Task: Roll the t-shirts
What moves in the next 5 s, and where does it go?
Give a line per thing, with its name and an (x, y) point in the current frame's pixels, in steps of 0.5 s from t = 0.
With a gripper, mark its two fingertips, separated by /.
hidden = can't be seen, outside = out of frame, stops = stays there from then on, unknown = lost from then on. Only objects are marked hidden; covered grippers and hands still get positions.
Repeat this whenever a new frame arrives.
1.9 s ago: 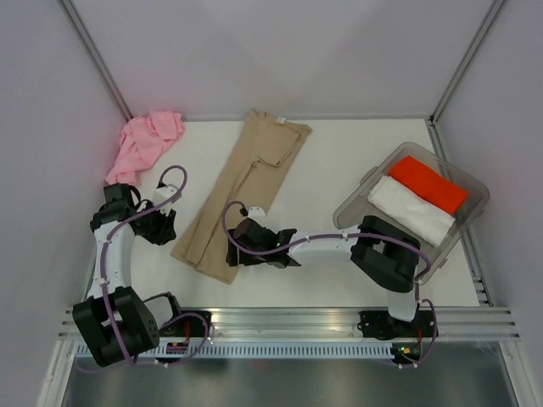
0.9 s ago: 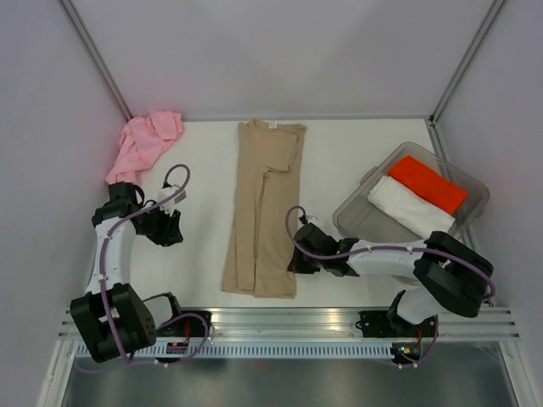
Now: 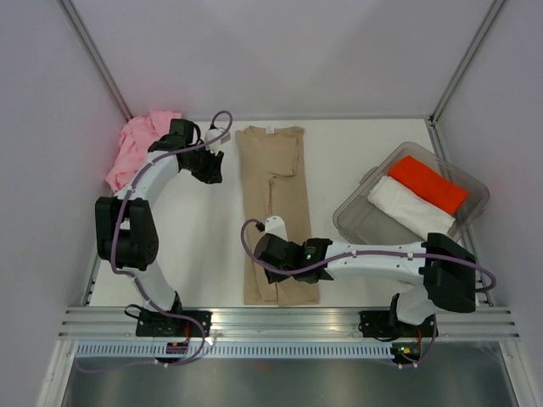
robot's left gripper: (218, 178)/(221, 181) (237, 255)/(238, 263) (242, 279)/(236, 289) (246, 287)/(237, 298) (251, 294)/(242, 304) (249, 299)/(247, 302) stops
robot's right gripper: (267, 272)/(276, 267) (271, 276)/(279, 274) (265, 272)/(271, 271) (275, 270)/(281, 269) (258, 273)/(269, 271) (254, 274)/(265, 271) (261, 265)/(261, 265) (272, 272)/(272, 272) (252, 273)/(262, 270) (246, 267)/(256, 263) (254, 269)/(263, 266)

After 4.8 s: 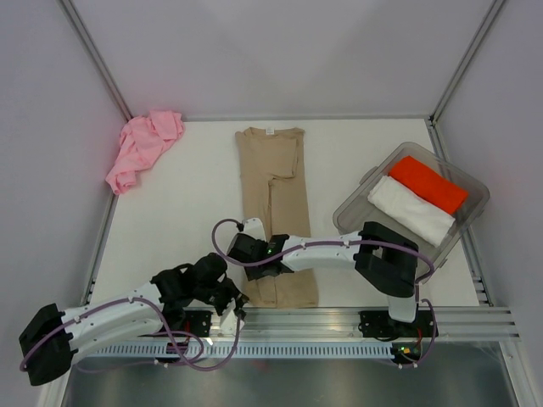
robot's left gripper: (249, 300)/(249, 300) (249, 301)/(249, 301) (249, 300)/(249, 300) (246, 301)/(246, 301) (245, 301)/(243, 304) (256, 289)/(250, 299) (258, 270)/(253, 280) (254, 276)/(251, 280) (244, 296)/(244, 296) (250, 286)/(243, 297) (249, 305)/(238, 318)
robot's right gripper: (252, 271)/(262, 267) (260, 266)/(261, 266) (261, 266)/(261, 266) (276, 265)/(276, 265) (272, 266)/(279, 264) (272, 265)/(279, 263) (279, 246)/(286, 245) (267, 215)/(273, 215) (264, 211)/(264, 212) (270, 207)/(279, 204) (303, 255)/(310, 242)

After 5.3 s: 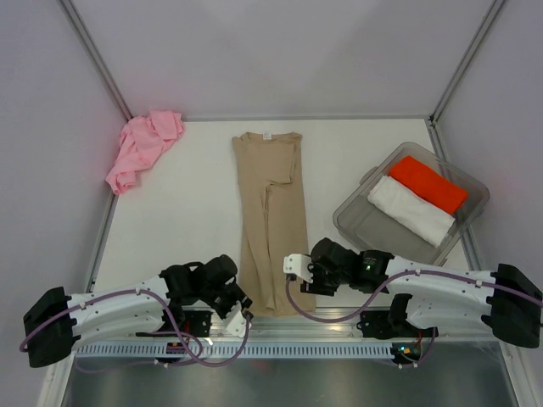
robot's left gripper: (250, 303)/(243, 313) (247, 309)/(247, 309) (247, 301)/(247, 301) (247, 276)/(247, 276) (244, 270)/(244, 270) (242, 305)/(242, 305) (239, 302)/(236, 308) (248, 288)/(245, 299) (249, 302)/(241, 314) (236, 226)/(238, 232) (216, 194)/(222, 198)
robot's right gripper: (312, 289)/(312, 273) (310, 305)/(306, 289) (307, 299)/(307, 299) (306, 286)/(306, 286) (306, 274)/(306, 274) (307, 291)/(307, 291) (304, 284)/(303, 273) (291, 284)/(291, 282) (289, 306)/(289, 305) (278, 228)/(280, 226) (261, 205)/(268, 202)

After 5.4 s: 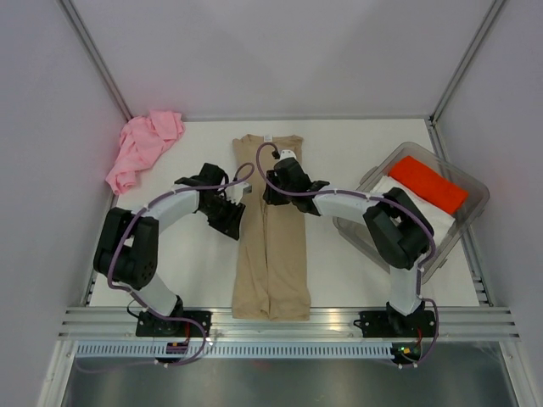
robot's left gripper: (232, 234)/(238, 237) (239, 241)/(244, 243) (242, 242)/(242, 242) (239, 241)/(239, 241) (237, 236)/(240, 238) (246, 237)/(246, 237) (244, 240)/(244, 240) (243, 240)/(243, 240) (243, 240)/(243, 240) (243, 240)/(243, 240) (239, 240)/(239, 240)
robot's right gripper: (264, 197)/(269, 196) (258, 198)/(260, 198) (260, 196)/(260, 196) (266, 196)/(266, 196) (266, 194)/(268, 194) (265, 189)/(265, 189) (274, 190)/(274, 190) (265, 189)/(269, 190) (259, 192)/(265, 192) (262, 196)/(262, 196) (269, 195)/(269, 195)

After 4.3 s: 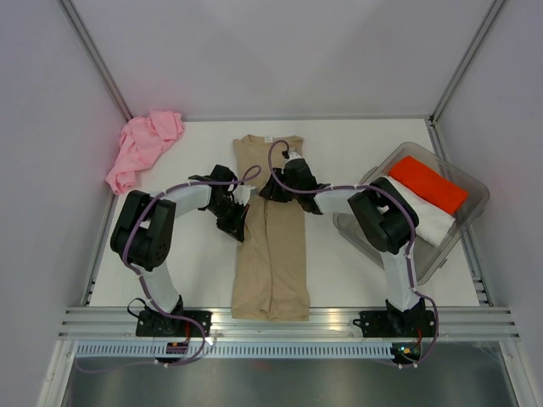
robot's left gripper: (243, 240)/(243, 240) (240, 241)/(240, 241) (238, 242)/(238, 242) (231, 191)/(233, 192) (235, 169)/(241, 170) stops
robot's right gripper: (261, 194)/(266, 194) (268, 195)/(268, 195) (265, 194)/(268, 195) (267, 182)/(272, 182) (284, 166)/(291, 168) (292, 151)/(300, 153) (292, 150)/(298, 152) (294, 151)/(294, 151) (294, 144)/(294, 144) (304, 141)/(304, 141) (306, 139)/(306, 139)

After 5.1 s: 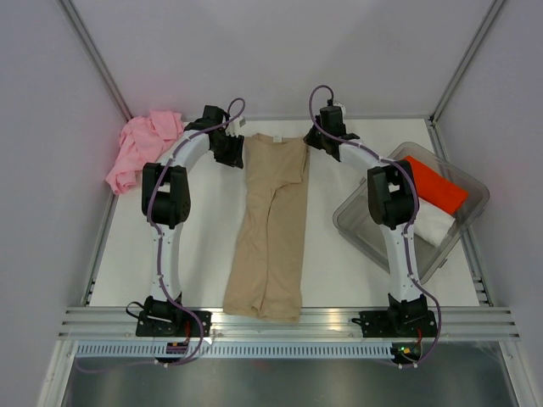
robot's left gripper: (236, 165)/(243, 167) (236, 165)/(243, 166) (235, 167)/(242, 169) (243, 182)/(250, 185) (245, 184)/(252, 187) (244, 182)/(251, 185) (245, 182)/(252, 186) (229, 249)/(229, 263) (223, 284)/(214, 302) (231, 297)/(217, 313) (234, 304)/(228, 312)
robot's right gripper: (307, 139)/(307, 139) (307, 144)/(311, 146) (314, 150)/(320, 153) (298, 167)/(304, 169) (297, 176)/(299, 176) (300, 179)/(300, 179) (302, 186)/(307, 187) (289, 230)/(297, 218) (303, 315)/(297, 303) (299, 315)/(292, 303) (293, 320)/(289, 314)

